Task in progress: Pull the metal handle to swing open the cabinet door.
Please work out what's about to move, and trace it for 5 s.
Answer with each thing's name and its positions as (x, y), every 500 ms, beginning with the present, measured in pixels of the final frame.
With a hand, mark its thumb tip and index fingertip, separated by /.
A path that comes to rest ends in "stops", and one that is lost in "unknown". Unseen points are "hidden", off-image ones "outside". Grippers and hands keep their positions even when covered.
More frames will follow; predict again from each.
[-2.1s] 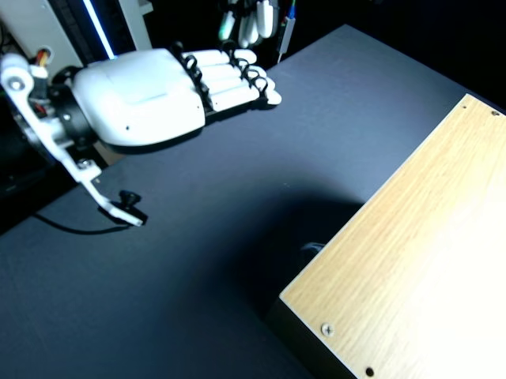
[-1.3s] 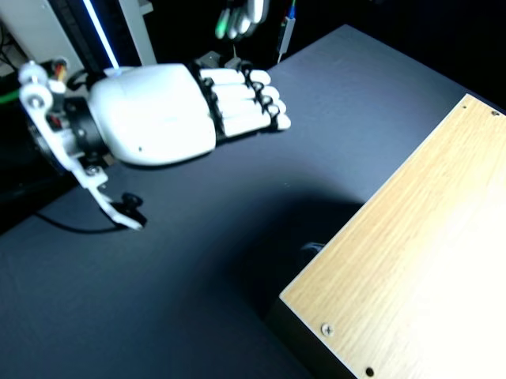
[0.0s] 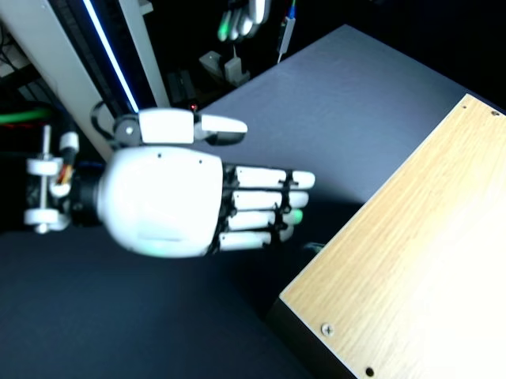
left robot hand: (247, 129)/(315, 180) (247, 142)/(317, 203) (233, 149)/(301, 211) (229, 163)/(290, 230) (233, 175)/(288, 244) (242, 186)/(290, 253) (253, 194)/(295, 258) (265, 198)/(303, 256) (263, 190)/(299, 251) (261, 183)/(294, 246) (257, 175)/(286, 238)
right robot hand: (259, 23)/(244, 34) (252, 21)/(239, 28) (247, 19)/(238, 13) (246, 18)/(234, 15) (247, 17)/(233, 19) (247, 17)/(234, 21) (247, 17)/(235, 23) stops

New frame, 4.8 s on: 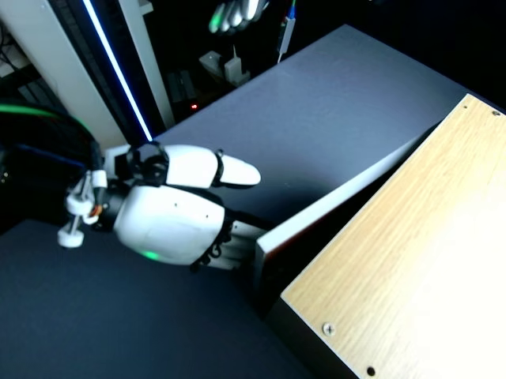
left robot hand: (260, 178)/(291, 243) (251, 169)/(279, 231) (243, 173)/(275, 234) (239, 175)/(276, 237) (235, 170)/(276, 230) (226, 173)/(271, 230) (214, 171)/(266, 224) (198, 178)/(253, 224) (180, 193)/(239, 236) (163, 210)/(224, 249) (176, 231)/(237, 272)

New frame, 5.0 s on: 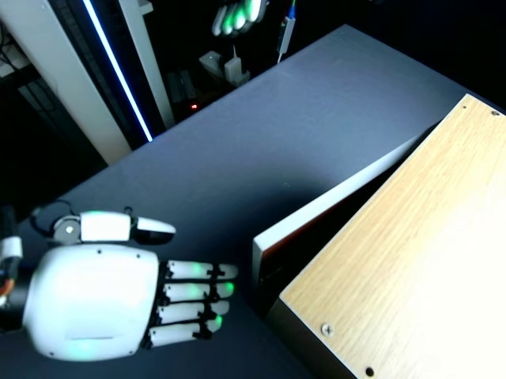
reddish-brown cabinet door: (332, 217) (332, 217) (335, 220) (335, 221) (335, 221) (335, 221) (335, 220) (326, 206) (317, 179) (315, 166) (315, 165)
left robot hand: (176, 231)/(237, 272) (189, 242)/(252, 282) (200, 251)/(260, 292) (202, 253)/(264, 295) (204, 256)/(263, 298) (207, 255)/(264, 300) (210, 253)/(264, 300) (210, 232)/(266, 272) (209, 215)/(268, 248) (209, 210)/(267, 243) (209, 205)/(267, 238)

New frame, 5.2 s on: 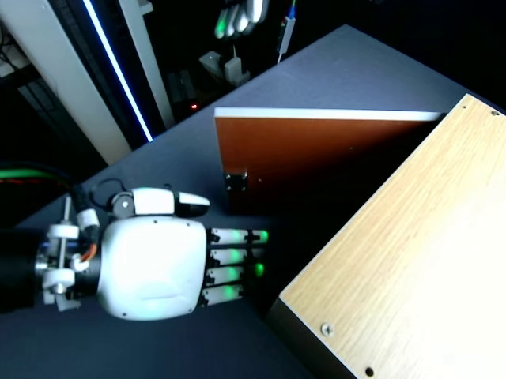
reddish-brown cabinet door: (315, 165) (315, 165) (315, 165) (316, 161) (317, 153) (319, 148) (322, 141) (326, 135) (329, 130) (332, 127) (336, 125)
left robot hand: (210, 203)/(268, 236) (211, 183)/(271, 216) (210, 165)/(274, 193) (205, 151)/(272, 170) (197, 137)/(264, 147) (198, 128)/(263, 136) (204, 112)/(270, 115) (209, 101)/(271, 100) (207, 88)/(265, 85) (204, 74)/(259, 68) (203, 64)/(256, 54)

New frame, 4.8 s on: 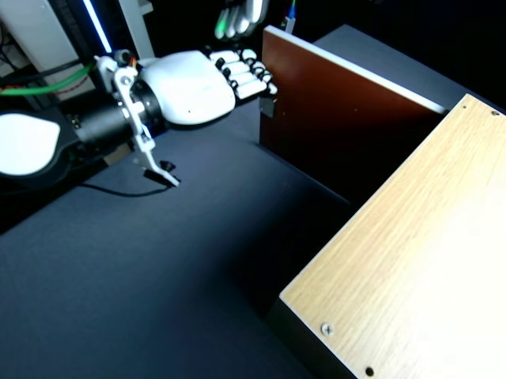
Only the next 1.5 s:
left robot hand: (201, 65)/(255, 56) (207, 62)/(256, 51) (215, 77)/(265, 67) (221, 89)/(273, 80)

